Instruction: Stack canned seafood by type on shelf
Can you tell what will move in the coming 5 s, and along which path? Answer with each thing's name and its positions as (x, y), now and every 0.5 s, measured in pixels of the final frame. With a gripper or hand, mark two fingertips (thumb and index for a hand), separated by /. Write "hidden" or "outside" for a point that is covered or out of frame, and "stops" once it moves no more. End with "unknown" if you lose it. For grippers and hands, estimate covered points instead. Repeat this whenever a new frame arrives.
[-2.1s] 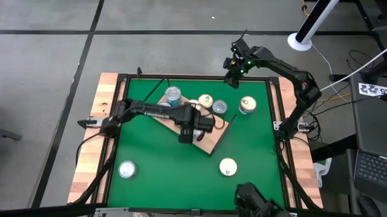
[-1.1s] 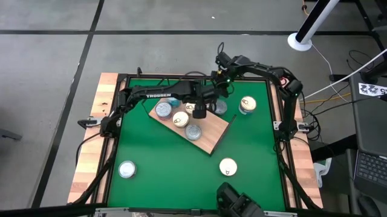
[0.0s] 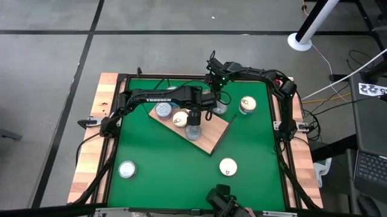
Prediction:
human hand: outside outside outside (239, 209)/(240, 193) (244, 206)/(245, 190) (242, 206)/(239, 193) (235, 209)/(228, 197) (228, 210)/(219, 199) (222, 210)/(211, 200) stops
robot's left gripper: (198, 102)/(197, 111) (199, 105)/(198, 113) (198, 105)/(197, 114) (199, 104)/(198, 113) (194, 103)/(193, 112) (181, 97)/(182, 107) (173, 95)/(176, 105) (174, 100)/(177, 110) (175, 103)/(178, 113) stops
robot's right gripper: (212, 91)/(213, 87) (216, 90)/(216, 88) (217, 88)/(217, 87) (219, 88)/(219, 86) (226, 82)/(226, 74) (225, 85)/(223, 77) (215, 92)/(212, 84) (210, 94)/(205, 87) stops

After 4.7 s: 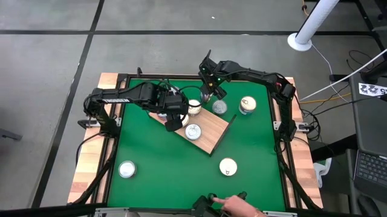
robot's right gripper: (210, 92)/(204, 85) (210, 94)/(205, 87) (211, 91)/(206, 84) (206, 93)/(209, 85) (202, 93)/(207, 86) (202, 92)/(207, 86) (201, 93)/(207, 87) (201, 94)/(206, 88) stops

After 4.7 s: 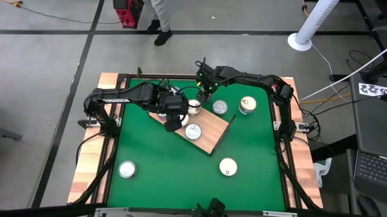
gold-lidded can with pink label: (204, 96) (204, 96) (203, 95) (203, 95) (202, 95) (202, 95) (202, 95) (202, 93) (201, 93) (197, 98) hidden
robot's left gripper: (175, 103)/(177, 113) (175, 103)/(177, 113) (175, 103)/(177, 113) (175, 103)/(177, 113) (175, 103)/(177, 113) (175, 103)/(177, 113) (175, 103)/(177, 113) (169, 100)/(171, 110) (155, 97)/(160, 107) (147, 108)/(153, 116) (151, 115)/(156, 122)
robot's right gripper: (200, 96)/(205, 90) (200, 95)/(204, 89) (201, 96)/(205, 89) (201, 98)/(205, 90) (202, 98)/(205, 91) (203, 101)/(205, 93) (203, 98)/(206, 92) (205, 97)/(207, 91) (205, 88)/(206, 81) (198, 93)/(199, 85) (194, 102)/(194, 94)

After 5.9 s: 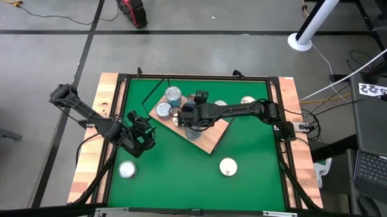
robot's left gripper: (152, 120)/(157, 128) (152, 120)/(157, 128) (152, 120)/(157, 128) (152, 120)/(157, 128) (152, 120)/(157, 128) (152, 120)/(157, 128) (159, 123)/(164, 132) (163, 142)/(165, 150) (161, 149)/(164, 156) (164, 145)/(167, 152) (167, 135)/(171, 142)
robot's right gripper: (197, 104)/(198, 97) (197, 105)/(198, 98) (197, 105)/(198, 98) (196, 112)/(198, 102) (200, 112)/(200, 102) (200, 111)/(201, 100) (207, 107)/(208, 96) (213, 102)/(217, 90) (222, 109)/(224, 97) (234, 104)/(238, 93) (229, 103)/(231, 93)

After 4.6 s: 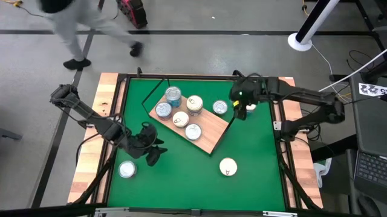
robot's left gripper: (164, 143)/(168, 150) (167, 133)/(171, 140) (168, 127)/(173, 134) stops
robot's right gripper: (232, 107)/(235, 95) (229, 100)/(231, 90) (227, 99)/(229, 91) (224, 103)/(226, 95) (225, 102)/(227, 94) (224, 103)/(226, 95) (225, 105)/(227, 97) (225, 100)/(228, 92) (223, 99)/(226, 91) (223, 97)/(226, 89) (224, 95)/(228, 87)

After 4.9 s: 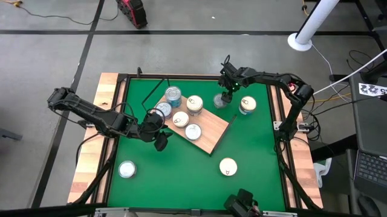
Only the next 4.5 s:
robot's right gripper: (224, 95)/(228, 87) (226, 96)/(230, 87) (226, 96)/(229, 90) (225, 97)/(227, 94) (225, 102)/(227, 100) (226, 102)/(227, 100) (226, 102)/(226, 101) (224, 99)/(224, 99) stops

